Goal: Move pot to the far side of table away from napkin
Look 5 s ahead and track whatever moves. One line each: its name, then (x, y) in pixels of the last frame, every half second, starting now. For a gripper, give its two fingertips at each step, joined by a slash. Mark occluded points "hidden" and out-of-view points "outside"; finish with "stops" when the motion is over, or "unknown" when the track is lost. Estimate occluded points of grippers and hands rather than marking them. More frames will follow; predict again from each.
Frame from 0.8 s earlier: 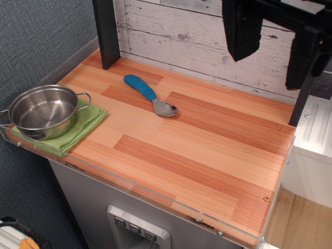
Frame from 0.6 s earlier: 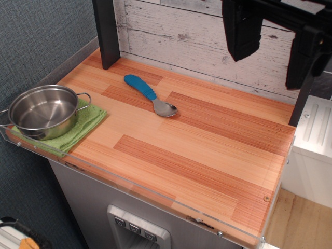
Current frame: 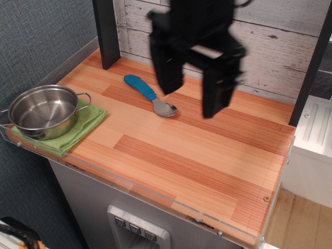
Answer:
silver metal pot: (44, 112) (44, 112) (44, 112) (43, 111) (42, 111) (42, 105) (55, 97) (98, 101) (177, 130) (222, 149) (235, 159)
black robot gripper: (173, 90)/(214, 114) (97, 98)/(128, 117) (51, 107)/(75, 122) (53, 116)/(71, 127) (58, 124)/(68, 130) (60, 119)/(66, 123) (71, 113)/(78, 117) (113, 123)/(120, 127) (188, 157)/(193, 164) (231, 176)/(237, 184) (244, 184)/(249, 192)

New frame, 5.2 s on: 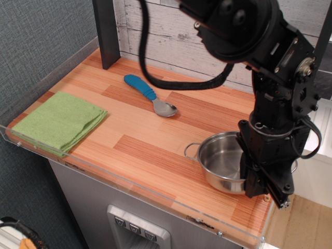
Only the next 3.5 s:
black robot gripper: (247, 187)/(253, 196) (245, 185)/(254, 199) (243, 167)/(262, 201) (214, 138)/(239, 169) (171, 123)/(200, 150) (111, 126)/(140, 149) (62, 130)/(93, 148) (39, 137)/(70, 151)

